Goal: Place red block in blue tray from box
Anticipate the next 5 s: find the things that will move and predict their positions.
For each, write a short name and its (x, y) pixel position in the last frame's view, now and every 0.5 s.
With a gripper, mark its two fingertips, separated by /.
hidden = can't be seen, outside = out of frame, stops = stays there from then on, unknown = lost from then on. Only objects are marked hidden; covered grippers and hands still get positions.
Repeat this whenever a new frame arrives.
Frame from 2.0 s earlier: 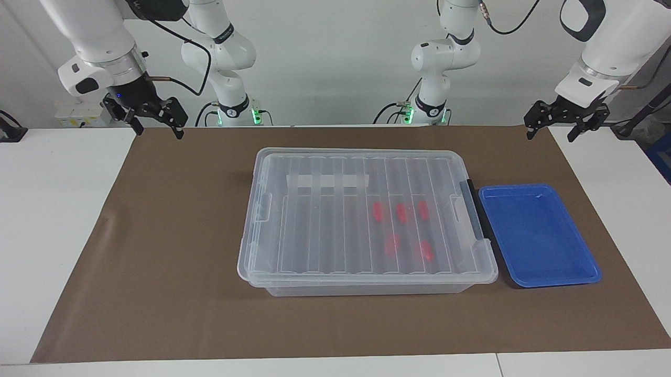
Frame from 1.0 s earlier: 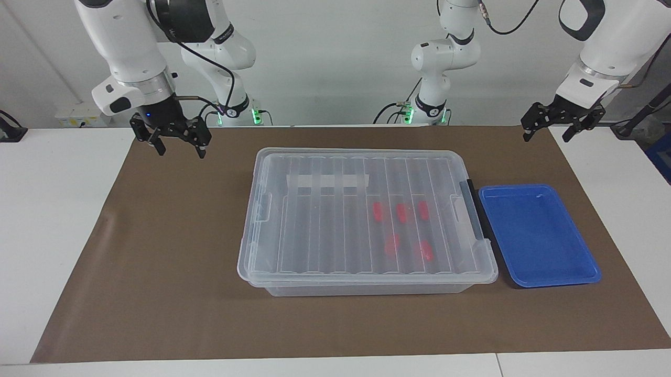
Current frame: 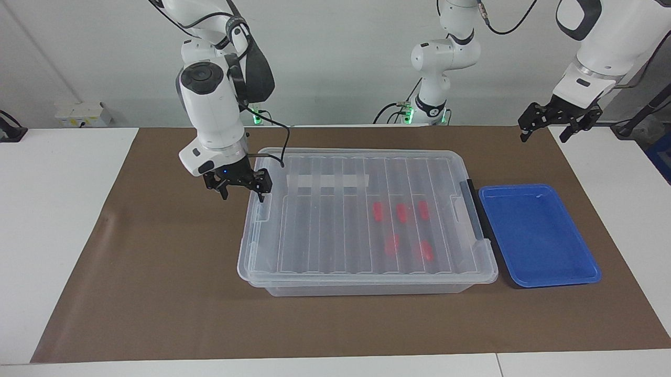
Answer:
clear plastic lid: (365, 216) (365, 216) (356, 216) (337, 216) (307, 216) (283, 215) (268, 214) stops
robot's left gripper: (526, 139)/(563, 139) (525, 139)/(562, 139) (511, 139)/(548, 141) (488, 145)/(525, 144) (464, 159)/(496, 152) (450, 177)/(478, 167) (425, 206)/(452, 195) (415, 235)/(441, 222) (411, 245)/(436, 233) (409, 247)/(433, 236) (411, 253)/(434, 242)
robot's right gripper: (227, 197)/(260, 200) (229, 201)/(261, 204) (221, 204)/(254, 205) (197, 209)/(231, 208) (167, 213)/(202, 209) (137, 214)/(174, 207) (128, 213)/(165, 205) (133, 200)/(170, 194) (148, 168)/(186, 169) (141, 144)/(179, 147) (140, 136)/(179, 139)

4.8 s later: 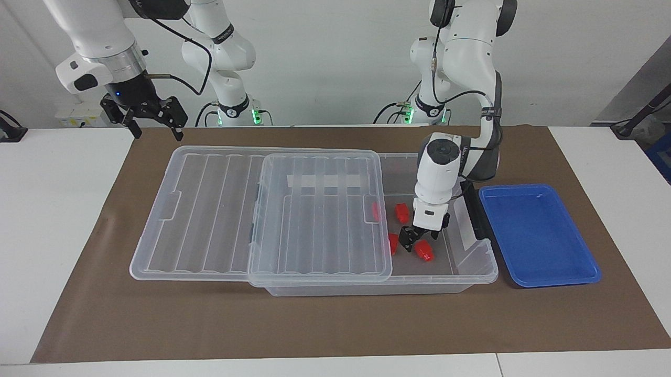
clear plastic lid: (263, 214) (263, 214) (263, 214) (263, 214) (263, 214) (263, 214) (263, 214) (263, 214) (263, 214) (269, 214) (292, 215)
red block: (425, 250) (425, 251) (427, 251) (433, 244) (451, 219) (505, 190) (551, 187) (550, 195) (542, 206) (531, 220) (521, 232)
robot's left gripper: (410, 250)/(433, 238) (414, 255)/(437, 244) (421, 254)/(430, 250) (424, 248)/(433, 243) (439, 223)/(448, 217) (492, 186)/(503, 181) (552, 185)/(564, 183) (540, 193)/(553, 192) (533, 205)/(545, 204) (523, 218)/(534, 218) (513, 234)/(523, 234)
robot's right gripper: (140, 135)/(179, 138) (137, 136)/(175, 139) (139, 136)/(177, 139) (141, 136)/(178, 140) (141, 137)/(178, 140) (141, 138)/(177, 141) (148, 158)/(159, 159) (137, 184)/(137, 184) (141, 202)/(141, 202) (151, 207)/(151, 207) (176, 210)/(176, 210)

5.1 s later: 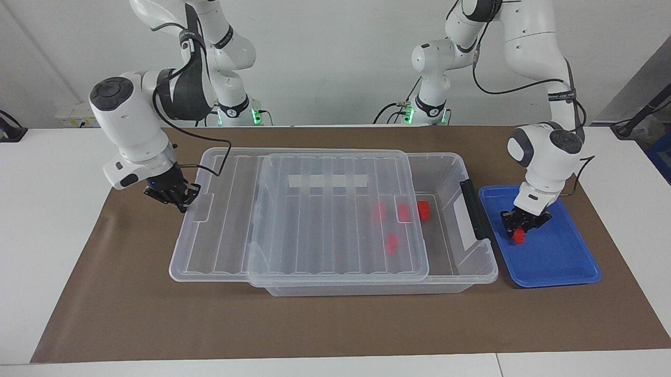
clear plastic lid: (300, 215) (330, 215) (352, 215) (360, 215) (367, 216) stops
robot's left gripper: (512, 236)/(522, 235) (511, 239)/(522, 239) (509, 240)/(524, 239) (504, 239)/(529, 237) (508, 236)/(533, 234) (516, 211)/(547, 210) (515, 176)/(550, 176) (503, 172)/(539, 173) (486, 152)/(523, 154) (502, 146)/(539, 146) (497, 146)/(535, 147)
robot's right gripper: (185, 210)/(186, 210) (215, 207)/(215, 207) (236, 204)/(236, 203) (248, 201)/(248, 201) (249, 200)/(249, 200) (227, 193)/(227, 193) (185, 176)/(192, 176) (148, 146)/(185, 148) (141, 133)/(180, 136) stops

